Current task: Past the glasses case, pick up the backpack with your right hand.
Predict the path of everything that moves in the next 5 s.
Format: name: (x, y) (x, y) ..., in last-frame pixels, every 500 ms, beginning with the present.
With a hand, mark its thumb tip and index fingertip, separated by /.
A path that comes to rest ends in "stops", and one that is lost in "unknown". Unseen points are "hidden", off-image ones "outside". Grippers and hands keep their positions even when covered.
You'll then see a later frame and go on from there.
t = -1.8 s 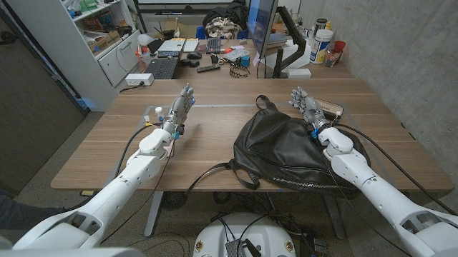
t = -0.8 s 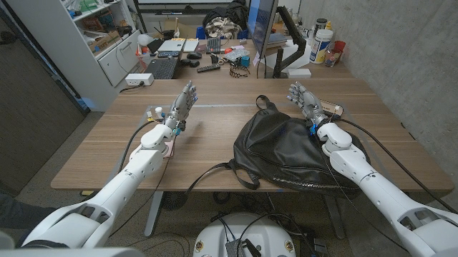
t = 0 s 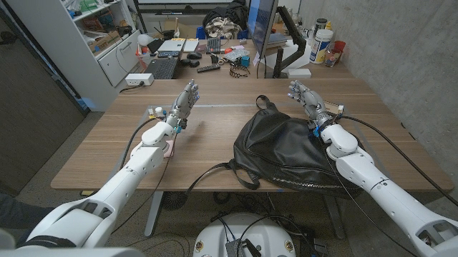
right robot hand: (293, 88)/(293, 81) (292, 87)/(293, 81) (291, 87)/(292, 82) (288, 91)/(290, 85) (287, 95)/(289, 87) (286, 100)/(290, 88) (283, 106)/(291, 91) (280, 113)/(290, 94) (277, 120)/(287, 100) (277, 126)/(287, 105) (278, 131)/(288, 110)

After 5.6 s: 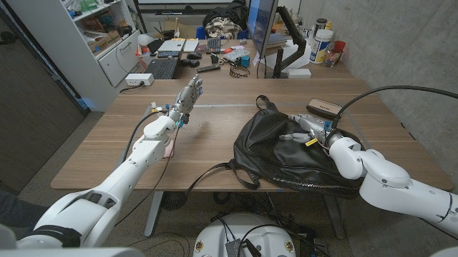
black leather backpack: (297, 152) (297, 152) (297, 152) (298, 152) (298, 152) (298, 152) (299, 153) (300, 153) (301, 153) (304, 152) (307, 150)
right robot hand: (280, 137)/(289, 117) (280, 141)/(289, 120) (281, 144)/(288, 122) (282, 147)/(287, 125) (283, 147)/(286, 126) (283, 147)/(285, 126) (283, 147)/(285, 125) (286, 145)/(288, 123) (288, 142)/(290, 121) (292, 136)/(294, 116) (295, 130)/(298, 110)

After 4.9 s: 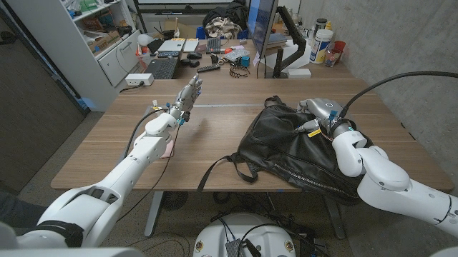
black leather backpack: (306, 151) (311, 148) (315, 145) (318, 139) (321, 133) (324, 127) (330, 119) (334, 111) (339, 100) (343, 89) (346, 85)
right robot hand: (295, 131)/(297, 111) (297, 126)/(300, 106) (299, 121)/(302, 100) (301, 113)/(305, 92) (303, 106)/(307, 84) (305, 99)/(310, 76) (310, 90)/(316, 64) (314, 79)/(322, 52) (319, 66)/(328, 38) (324, 54)/(335, 25) (326, 49)/(337, 20)

